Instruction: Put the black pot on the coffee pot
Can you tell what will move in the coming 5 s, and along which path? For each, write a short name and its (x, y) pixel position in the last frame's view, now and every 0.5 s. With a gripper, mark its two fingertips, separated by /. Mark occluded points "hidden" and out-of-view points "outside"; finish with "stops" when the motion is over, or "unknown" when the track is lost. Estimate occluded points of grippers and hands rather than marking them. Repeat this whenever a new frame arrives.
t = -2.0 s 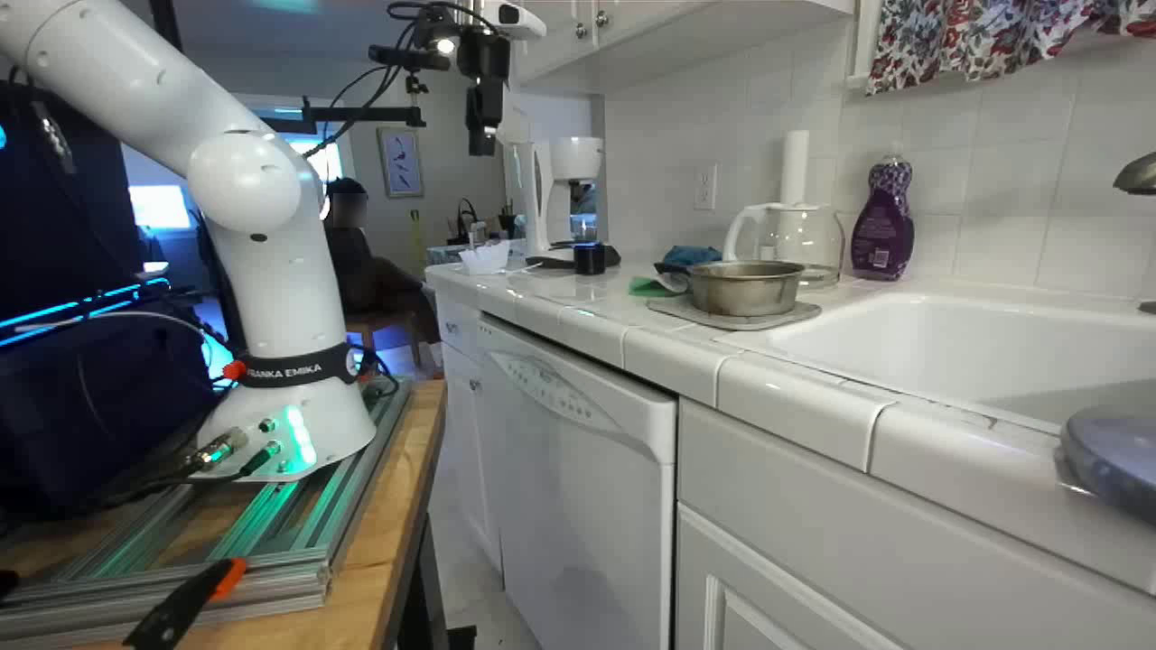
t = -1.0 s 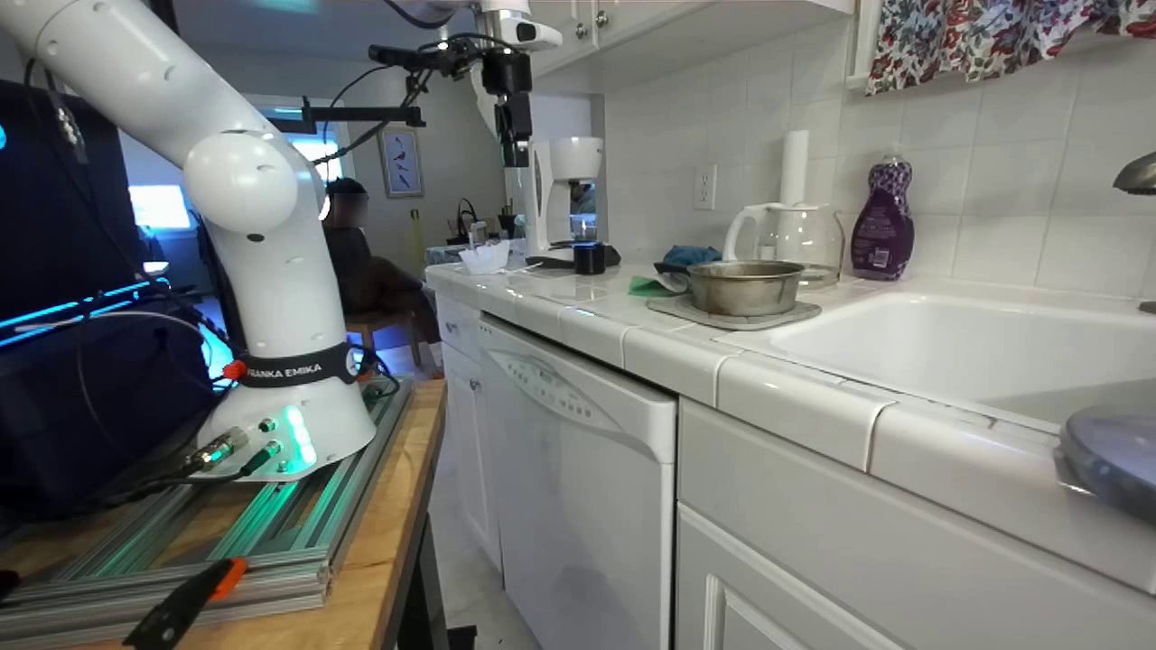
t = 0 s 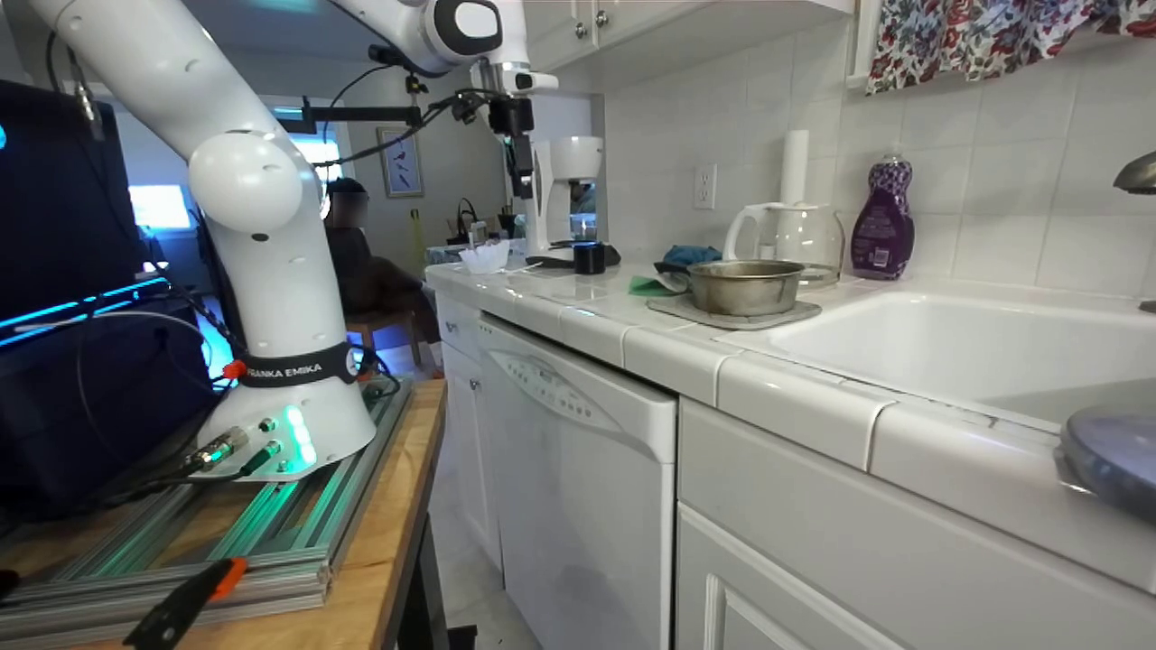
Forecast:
small black pot: (589, 258) (589, 258) (589, 258) (589, 258) (591, 255) (592, 249) (604, 234) (617, 202) (644, 163) (666, 149) (713, 122)
gripper: (528, 198)/(521, 196) (543, 231)/(544, 218) (558, 251)/(557, 235) (559, 254)/(556, 237) (567, 261)/(566, 253) (568, 253)/(568, 252) (581, 243)/(581, 242) (593, 206)/(593, 205) (627, 165)/(627, 163) (632, 163)/(632, 161) (694, 132)/(694, 130)

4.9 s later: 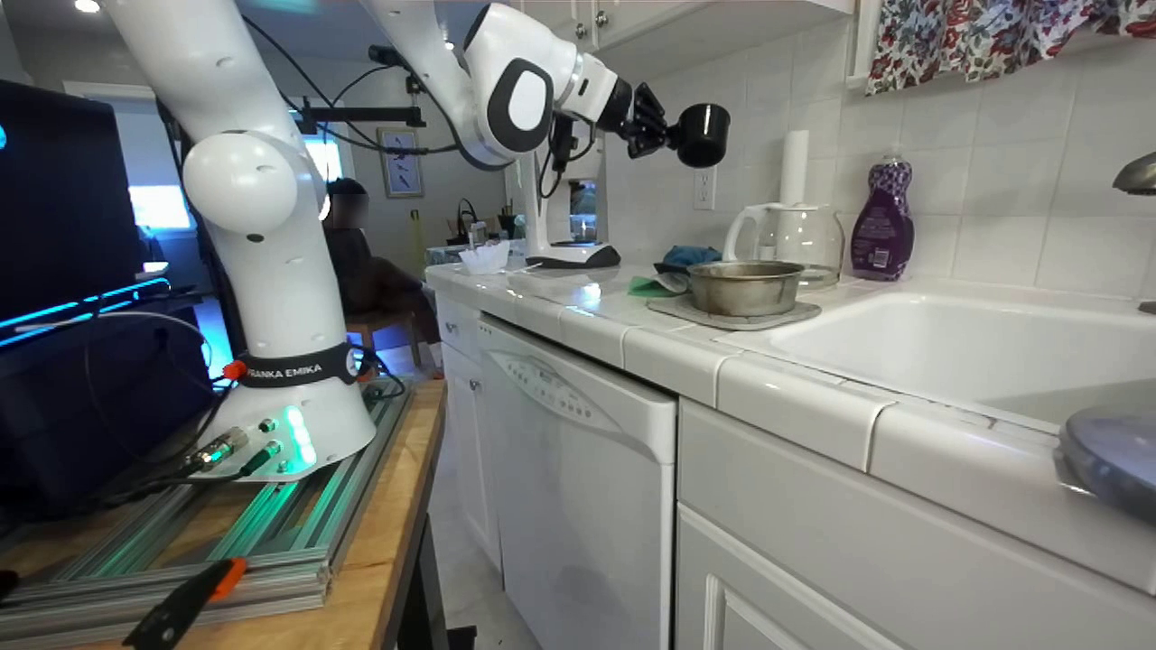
small black pot: (701, 135) (745, 88) (751, 87) (752, 115) (761, 140) (777, 153) (797, 167) (809, 174) (817, 159) (806, 154) (781, 160)
gripper: (677, 145)/(677, 143) (722, 100)/(722, 97) (728, 98)/(728, 96) (725, 119)/(725, 117) (736, 146)/(736, 144) (744, 147)/(744, 145) (774, 159)/(774, 156) (777, 177)/(777, 175) (786, 161)/(786, 159) (791, 151)/(790, 149) (751, 160)/(751, 158)

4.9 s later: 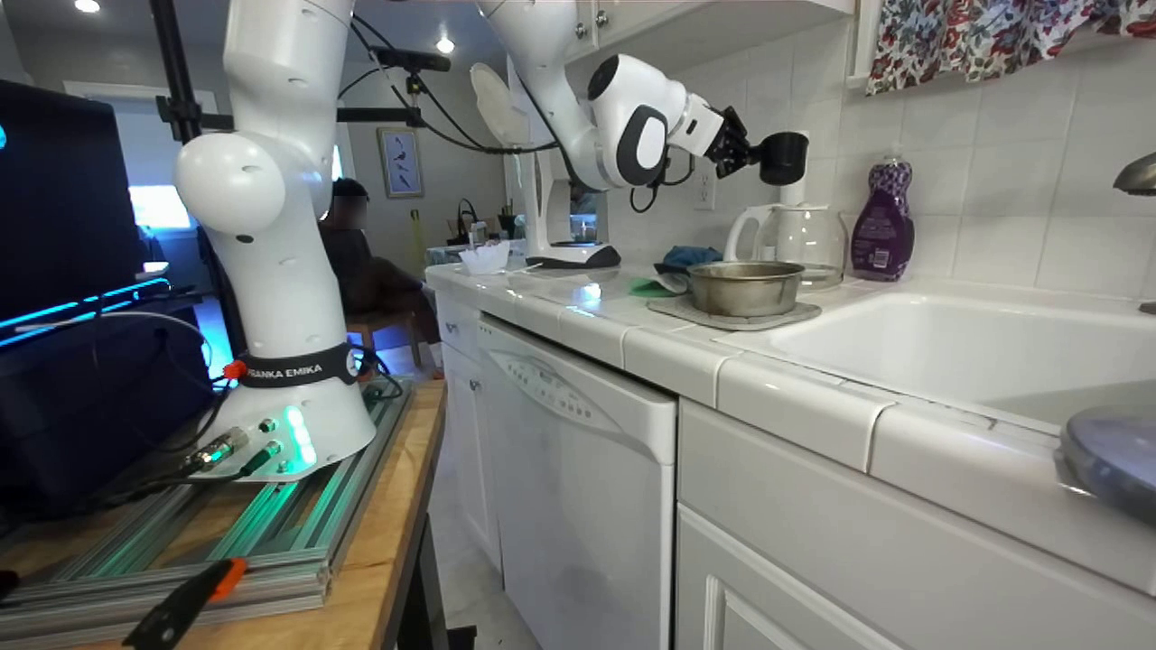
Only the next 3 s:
small black pot: (780, 157) (782, 176) (786, 180) (790, 183) stops
gripper: (754, 160)/(754, 158) (753, 173)/(753, 171) (760, 175)/(760, 173) (764, 180)/(765, 167) (768, 172)/(770, 135) (764, 169)/(774, 120) (763, 171)/(777, 120)

